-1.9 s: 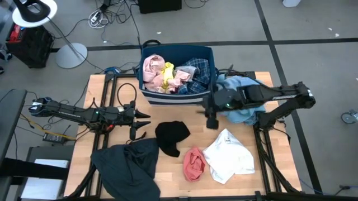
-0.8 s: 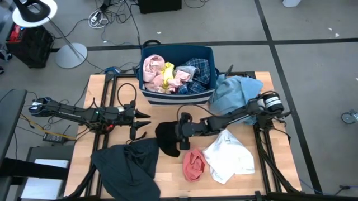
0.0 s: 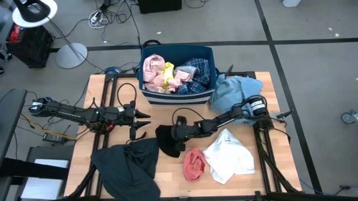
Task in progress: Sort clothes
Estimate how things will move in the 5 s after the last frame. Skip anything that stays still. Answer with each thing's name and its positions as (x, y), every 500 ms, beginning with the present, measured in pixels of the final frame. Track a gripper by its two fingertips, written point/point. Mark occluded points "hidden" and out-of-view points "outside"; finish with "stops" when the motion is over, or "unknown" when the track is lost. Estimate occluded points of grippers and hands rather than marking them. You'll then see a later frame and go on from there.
small black garment: (169, 140) (164, 117) (175, 78) (179, 71) (186, 73) stops
coral pink garment: (194, 164) (194, 164) (194, 164) (194, 164) (194, 164) (194, 164) (194, 164) (192, 155) (188, 143) (183, 123) (181, 82)
robot's right gripper: (170, 135)/(170, 133) (170, 116)/(171, 115) (184, 73)/(184, 73) (186, 64)/(188, 62) (192, 72)/(197, 66) (201, 105)/(203, 96) (199, 145)/(199, 137) (193, 155)/(192, 148) (188, 146)/(188, 146) (181, 118)/(181, 118) (180, 50)/(180, 50)

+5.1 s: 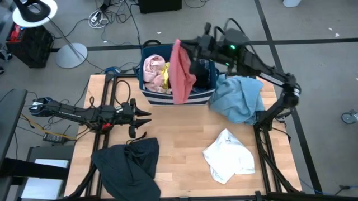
coral pink garment: (181, 74) (169, 62) (167, 69) (168, 75) stops
large dark grey garment: (128, 168) (128, 168) (128, 168) (128, 168) (128, 168) (128, 168) (128, 168) (128, 168) (129, 168) (132, 160) (152, 122)
robot's left gripper: (151, 114)/(151, 120) (151, 114)/(151, 119) (150, 111)/(151, 116) (147, 111)/(148, 117) (142, 115)/(143, 120) (138, 122)/(139, 127) (134, 134)/(135, 138) (126, 143)/(128, 147) (132, 150)/(133, 152) (137, 141)/(137, 141) (151, 99)/(151, 99)
robot's right gripper: (178, 43)/(178, 43) (163, 24)/(163, 24) (170, 56)/(170, 55) (176, 74)/(178, 69) (186, 85)/(187, 79) (188, 114)/(189, 108) (183, 139)/(185, 134) (190, 144)/(192, 139) (189, 148)/(191, 143) (194, 145)/(196, 141) (194, 144)/(195, 139)

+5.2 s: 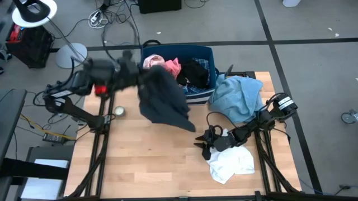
large dark grey garment: (163, 100) (165, 77) (166, 56) (164, 47) (172, 59) (173, 63) (174, 67) stops
robot's left gripper: (158, 72)/(158, 72) (161, 8)/(161, 8) outside (162, 2)/(162, 2) (178, 64)/(178, 64) (177, 77)/(177, 77) (180, 87)/(180, 87) (179, 85)/(181, 88) (176, 73)/(179, 77) (173, 70)/(175, 75) (157, 87)/(159, 92)

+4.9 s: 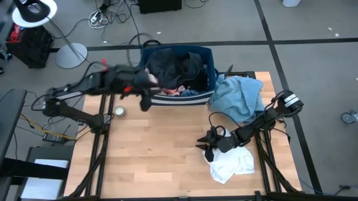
white garment: (228, 157) (228, 157) (226, 159) (224, 161) (213, 156) (209, 153) (208, 153) (192, 146) (186, 137) (176, 107) (182, 88)
robot's left gripper: (160, 84)/(162, 89) (146, 104)/(147, 108) (149, 112)/(150, 116) (150, 116)/(150, 120) stops
robot's right gripper: (196, 146)/(197, 142) (207, 144)/(208, 141) (225, 142)/(227, 140) (224, 148)/(225, 146) (203, 145)/(204, 143) (199, 144)/(200, 139) (210, 151)/(211, 146) (193, 145)/(194, 140) (186, 133)/(186, 133) (178, 94)/(178, 94) (187, 52)/(187, 51)

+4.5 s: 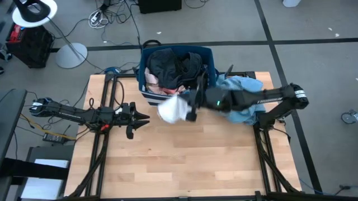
white garment: (175, 108) (181, 89) (186, 75) (184, 78) stops
light blue garment: (237, 99) (237, 99) (237, 99) (237, 99) (237, 99) (237, 99) (237, 99) (234, 102) (230, 102) (224, 89) (212, 60)
robot's left gripper: (150, 117)/(149, 121) (150, 117)/(149, 122) (152, 121)/(152, 125) (156, 121)/(156, 126) stops
robot's right gripper: (178, 98)/(178, 98) (187, 52)/(187, 52) (183, 63)/(186, 60) (206, 73)/(213, 66) (229, 93)/(235, 87) (232, 107)/(239, 101) (223, 111)/(227, 108) (229, 113)/(229, 113) (232, 93)/(232, 93) (229, 62)/(230, 62) (223, 19)/(224, 18)

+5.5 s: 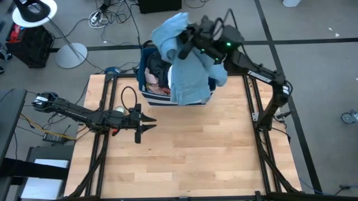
light blue garment: (187, 61) (188, 74) (186, 75) (183, 76) (181, 76) (179, 77) (177, 77) stops
robot's right gripper: (175, 21)/(176, 20) (180, 61)/(180, 61) (172, 85)/(173, 85) (169, 85)/(172, 82) (177, 67)/(181, 63) (179, 67)/(183, 63) (198, 73)/(198, 72) (190, 83)/(190, 83) (188, 94)/(188, 94) (189, 80)/(189, 80) (191, 78)/(191, 77)

